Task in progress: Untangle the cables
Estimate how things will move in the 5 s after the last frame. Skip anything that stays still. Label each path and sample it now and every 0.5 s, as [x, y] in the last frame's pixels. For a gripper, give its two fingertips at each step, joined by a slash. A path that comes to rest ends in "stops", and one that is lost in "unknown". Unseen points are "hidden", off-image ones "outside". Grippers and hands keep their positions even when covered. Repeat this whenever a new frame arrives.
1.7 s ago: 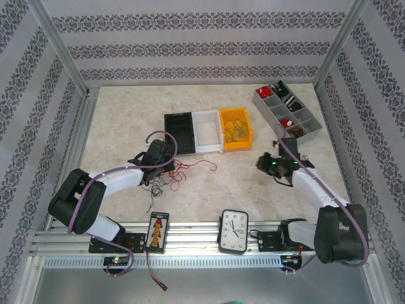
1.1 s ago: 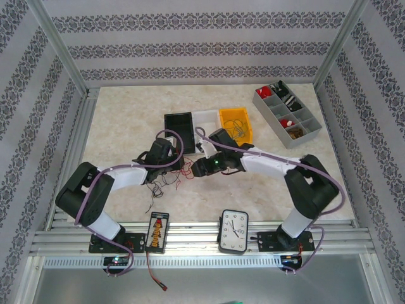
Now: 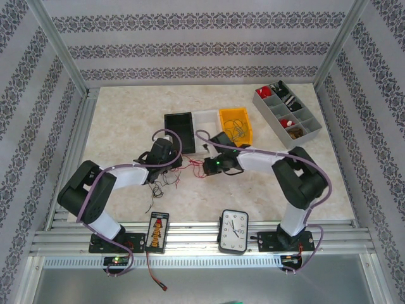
short red cable: [197, 167] [219, 158] [240, 148] [241, 134] [212, 128] [206, 134] stops
red cable: [199, 167] [201, 168] [203, 169] [204, 169] [204, 169] [205, 170] [208, 174] [207, 177] [214, 173] [219, 158] [212, 131]
robot's left gripper: [179, 157]/[179, 157] [166, 159]/[167, 159] [173, 161]/[173, 160] [183, 161]/[183, 161] [183, 160]/[183, 160] [184, 161]/[184, 161] [190, 162]/[190, 162] [190, 162]/[190, 162] [185, 163]/[195, 163] [185, 162]/[191, 162] [185, 161]/[189, 161]
robot's right gripper: [205, 169]/[205, 169] [254, 170]/[254, 170] [262, 160]/[262, 160] [246, 138]/[246, 138] [212, 126]/[213, 127] [206, 134]/[213, 134] [200, 170]/[208, 167] [204, 181]/[208, 179] [216, 174]/[217, 174] [223, 163]/[224, 163] [210, 129]/[211, 129]

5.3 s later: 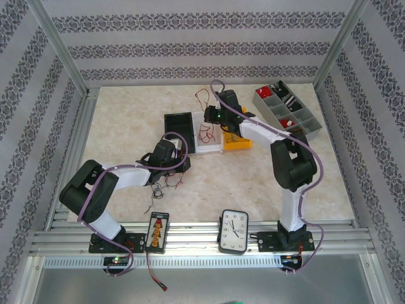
red cable: [206, 112] [205, 122] [205, 126] stops
knotted red cable: [180, 170] [180, 170] [180, 170] [180, 170] [180, 170] [182, 168] [183, 166] [182, 163] [176, 160] [178, 145] [192, 148]
thin red cable: [173, 178] [173, 178] [173, 178] [173, 178] [173, 178] [175, 177] [176, 175] [176, 174] [174, 173] [176, 160] [183, 160]
robot's left gripper: [184, 162]/[189, 161] [185, 162]/[189, 162] [185, 162]/[189, 162] [185, 161]/[190, 161] [186, 161]/[190, 160] [187, 161]/[192, 161] [191, 156]/[206, 158] [158, 153]/[179, 151] [149, 172]/[165, 170] [156, 178]/[160, 177] [159, 173]/[166, 172]
robot's right gripper: [206, 113]/[207, 113] [205, 126]/[205, 126] [208, 131]/[208, 131] [207, 136]/[208, 136] [204, 134]/[209, 135] [205, 125]/[215, 126] [215, 151]/[225, 151] [198, 158]/[207, 155] [176, 164]/[181, 162] [185, 151]/[185, 151] [198, 145]/[198, 145]

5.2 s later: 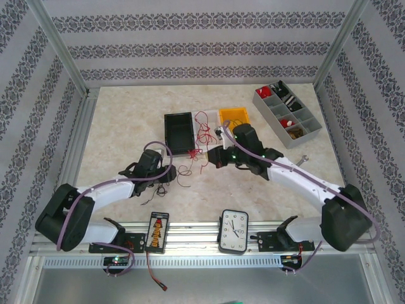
knotted red cable: [199, 156] [209, 155] [220, 153] [237, 152] [251, 152] [252, 154] [254, 155] [260, 158] [262, 154] [237, 134] [211, 118]
thin red cable: [186, 167] [195, 163] [203, 159] [217, 159] [225, 159] [220, 158] [215, 156] [190, 158] [155, 162] [152, 161] [152, 152]
robot's left gripper: [162, 172]/[173, 171] [187, 162]/[200, 167] [204, 160]/[206, 161] [191, 165]/[191, 165] [207, 160]/[216, 166] [218, 157]/[227, 163] [219, 160]/[220, 160] [160, 148]/[160, 147] [130, 152]/[130, 152] [134, 154]/[134, 154] [136, 152]/[137, 152]
robot's right gripper: [206, 154]/[206, 154] [220, 156]/[221, 156] [221, 157]/[222, 157] [250, 152]/[251, 152] [253, 155]/[253, 155] [252, 156]/[252, 156] [252, 156]/[252, 156] [266, 161]/[266, 162] [272, 161]/[273, 161] [234, 129]/[234, 129] [205, 121]/[213, 122]

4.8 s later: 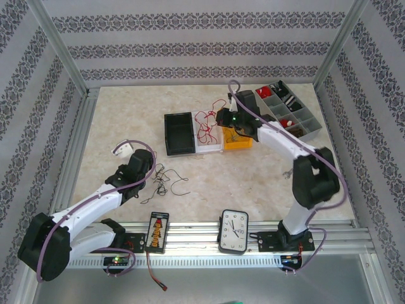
knotted red cable: [212, 116] [210, 122] [209, 125] stops
thin red cable: [153, 159] [150, 141] [166, 119] [193, 119] [205, 125] [207, 127] [207, 128] [204, 127] stops
robot's left gripper: [134, 154]/[135, 154] [141, 140]/[141, 140] [146, 101]/[147, 101] [188, 108]/[189, 108] [203, 117]/[203, 117] [208, 127]/[208, 127] [206, 122]/[214, 122] [196, 109]/[210, 107] [178, 118]/[189, 114] [152, 147]/[166, 143] [145, 175]/[158, 170]
robot's right gripper: [217, 117]/[217, 117] [212, 121]/[222, 122] [232, 138]/[242, 140] [243, 135]/[253, 138] [248, 139]/[258, 141] [253, 138]/[263, 141] [253, 140]/[263, 143] [252, 141]/[262, 144] [247, 144]/[257, 146] [212, 163]/[220, 161] [179, 184]/[185, 178]

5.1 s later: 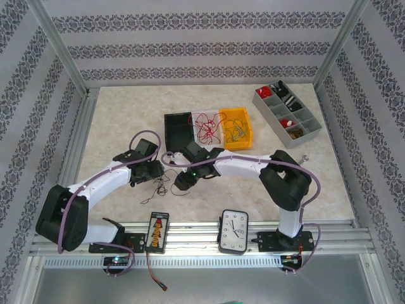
thin black cable: [164, 183] [163, 184] [159, 185] [156, 187] [162, 184] [167, 182] [171, 181] [174, 180] [195, 170] [226, 168] [235, 170]
robot's left gripper: [145, 176]/[158, 171] [148, 180]/[160, 176] [152, 185]/[161, 182] [159, 183]/[159, 183] [160, 176]/[170, 174] [148, 173]/[162, 171] [158, 188]/[171, 187] [161, 187]/[162, 187] [157, 174]/[157, 174] [142, 180]/[142, 180] [174, 166]/[184, 166]
robot's right gripper: [178, 185]/[184, 178] [181, 184]/[187, 177] [194, 178]/[194, 178] [197, 175]/[204, 170] [177, 178]/[184, 171] [178, 177]/[186, 170] [182, 173]/[190, 167] [187, 171]/[188, 171] [224, 155]/[225, 155] [266, 163]/[266, 163] [263, 168]/[263, 168]

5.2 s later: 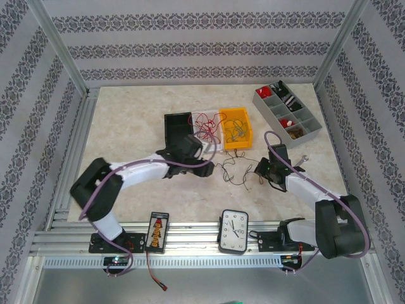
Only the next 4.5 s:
thin black cable: [238, 170] [238, 170] [238, 170] [238, 170] [238, 170] [238, 170] [237, 170] [223, 161] [209, 152] [195, 143]
robot's left gripper: [200, 164]/[210, 168] [222, 154]/[231, 159] [221, 159]/[228, 164] [219, 163]/[226, 168] [222, 161]/[231, 168] [220, 161]/[227, 168] [224, 166]/[224, 167] [197, 138]/[197, 138] [155, 120]/[155, 120] [104, 101]/[105, 101]
robot's right gripper: [262, 168]/[262, 168] [261, 168]/[261, 168] [261, 167]/[261, 168] [261, 167]/[261, 167] [261, 167]/[261, 167] [260, 167]/[261, 167] [261, 167]/[261, 167] [270, 169]/[270, 169] [277, 173]/[277, 173] [284, 179]/[285, 179]

